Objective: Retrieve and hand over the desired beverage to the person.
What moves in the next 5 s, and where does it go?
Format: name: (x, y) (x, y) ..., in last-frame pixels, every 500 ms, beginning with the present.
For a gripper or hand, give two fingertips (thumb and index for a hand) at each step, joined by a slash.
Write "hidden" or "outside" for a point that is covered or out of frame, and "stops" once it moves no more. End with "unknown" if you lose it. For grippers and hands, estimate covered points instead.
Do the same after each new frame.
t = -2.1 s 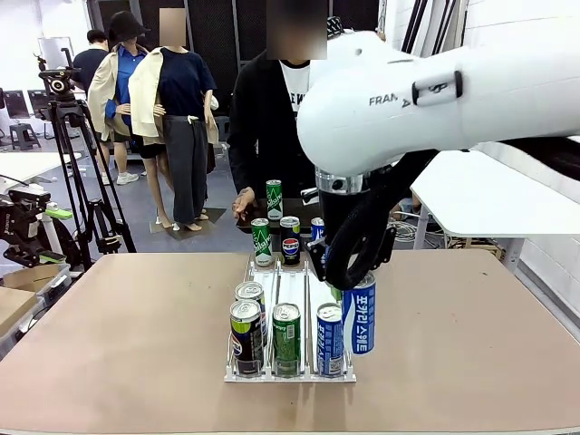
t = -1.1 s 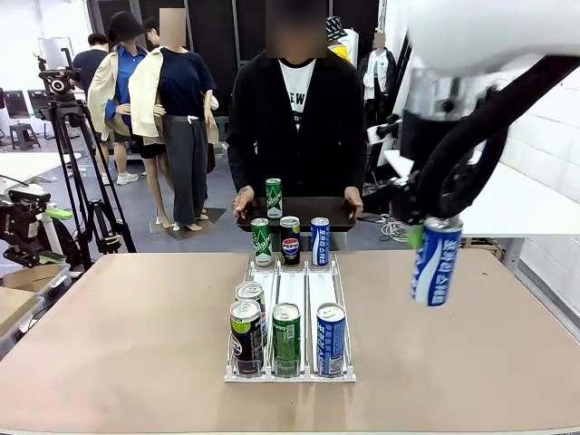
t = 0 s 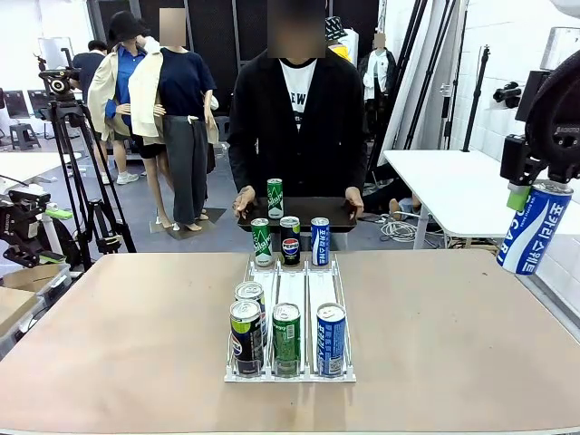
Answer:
blue Pocari Sweat can: (534, 227) (532, 227) (532, 227) (532, 227) (532, 227) (532, 227) (532, 227) (532, 227) (508, 197) (469, 177) (420, 162)
green Chilsung cider can: (275, 198) (276, 198) (277, 198) (278, 179) (273, 169) (264, 187) (259, 205) (255, 217) stops
dark brown serving tray: (296, 213) (297, 213) (298, 212) (302, 195) (300, 188) (296, 211) (294, 231) (291, 243) stops
hand on the left: (239, 210)/(237, 216) (240, 210)/(237, 216) (241, 208)/(238, 215) (246, 188)/(239, 195) (237, 178)/(227, 188) (223, 197)/(209, 209) (215, 217)/(198, 229) (210, 230)/(192, 240) stops
hand on the right: (358, 208)/(361, 216) (359, 208)/(361, 216) (358, 206)/(362, 214) (364, 188)/(365, 198) (371, 173)/(375, 186) (379, 192)/(385, 208) (388, 208)/(393, 226) (391, 217)/(394, 235) (388, 224)/(396, 234) stops
robot's right gripper: (544, 207)/(516, 209) (543, 206)/(515, 208) (543, 206)/(515, 208) (543, 206)/(515, 208) (543, 206)/(515, 208) (543, 206)/(515, 208) (543, 206)/(515, 208) (543, 206)/(515, 208) (525, 182)/(498, 185) (481, 145)/(458, 148) (426, 127)/(407, 129)

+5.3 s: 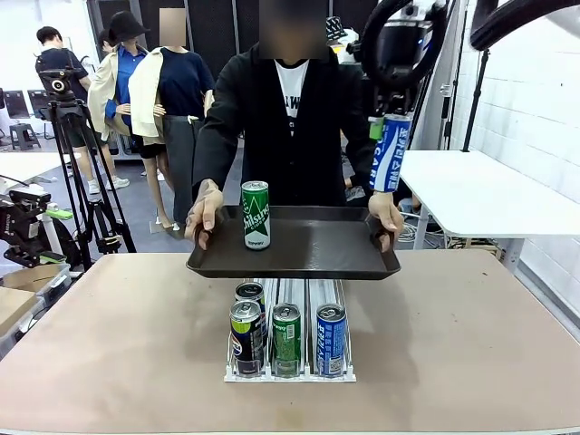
blue Pocari Sweat can: (391, 153) (362, 162) (346, 175) (342, 188) (341, 197) (343, 204) (344, 206) stops
robot's right gripper: (396, 137)/(378, 138) (367, 145)/(349, 146) (351, 162)/(332, 165) (348, 174)/(329, 177) (346, 183)/(327, 186) (348, 189)/(329, 193) (351, 191)/(332, 194) (352, 188)/(329, 192) (356, 180)/(323, 185) (355, 173)/(322, 179) (355, 174)/(322, 179)

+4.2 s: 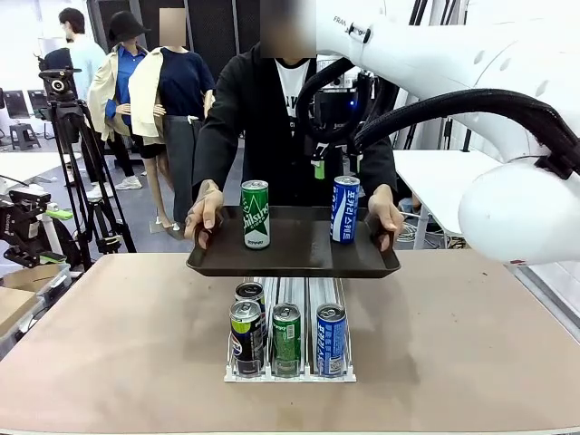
blue Pocari Sweat can: (344, 209) (344, 209) (344, 209) (344, 209) (344, 208) (341, 192) (336, 166) (342, 141) (386, 133) (415, 135) (431, 147)
green Chilsung cider can: (256, 214) (256, 214) (256, 213) (256, 213) (256, 212) (259, 196) (262, 169) (279, 142) (359, 139) (417, 141) (448, 154)
dark brown serving tray: (294, 241) (294, 241) (294, 240) (293, 240) (293, 239) (293, 222) (294, 192) (309, 162) (377, 155) (424, 153) (446, 163)
hand on the left: (208, 227)/(189, 238) (209, 227)/(190, 238) (210, 227)/(191, 238) (210, 226)/(191, 237) (210, 225)/(191, 236) (215, 207)/(198, 219) (224, 178)/(208, 191) (246, 150)/(232, 161) (339, 146)/(336, 162) (411, 158)/(413, 165) (452, 168)/(452, 176)
hand on the right: (391, 227)/(400, 234) (390, 227)/(399, 234) (390, 227)/(399, 234) (390, 226)/(399, 234) (389, 225)/(398, 232) (383, 208)/(392, 215) (373, 179)/(382, 188) (373, 151)/(379, 160) (408, 140)/(411, 149) (423, 138)/(429, 142) (428, 144)/(433, 148)
robot's right gripper: (354, 174)/(321, 179) (355, 173)/(322, 179) (355, 173)/(322, 179) (355, 173)/(322, 179) (358, 165)/(325, 170) (375, 147)/(341, 148) (409, 175)/(377, 169) (460, 251)/(431, 246) (467, 253)/(452, 244) (456, 240)/(462, 222) (464, 245)/(486, 223)

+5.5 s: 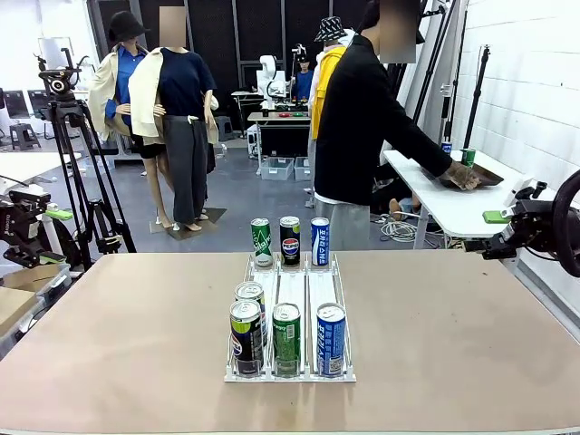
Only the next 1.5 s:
hand on the left: (476, 178)/(474, 187) (475, 181)/(472, 190) (425, 198)/(422, 208) (362, 219)/(359, 228)
robot's right gripper: (465, 247)/(485, 218) (464, 247)/(485, 220) (460, 244)/(479, 212) (459, 238)/(479, 203)

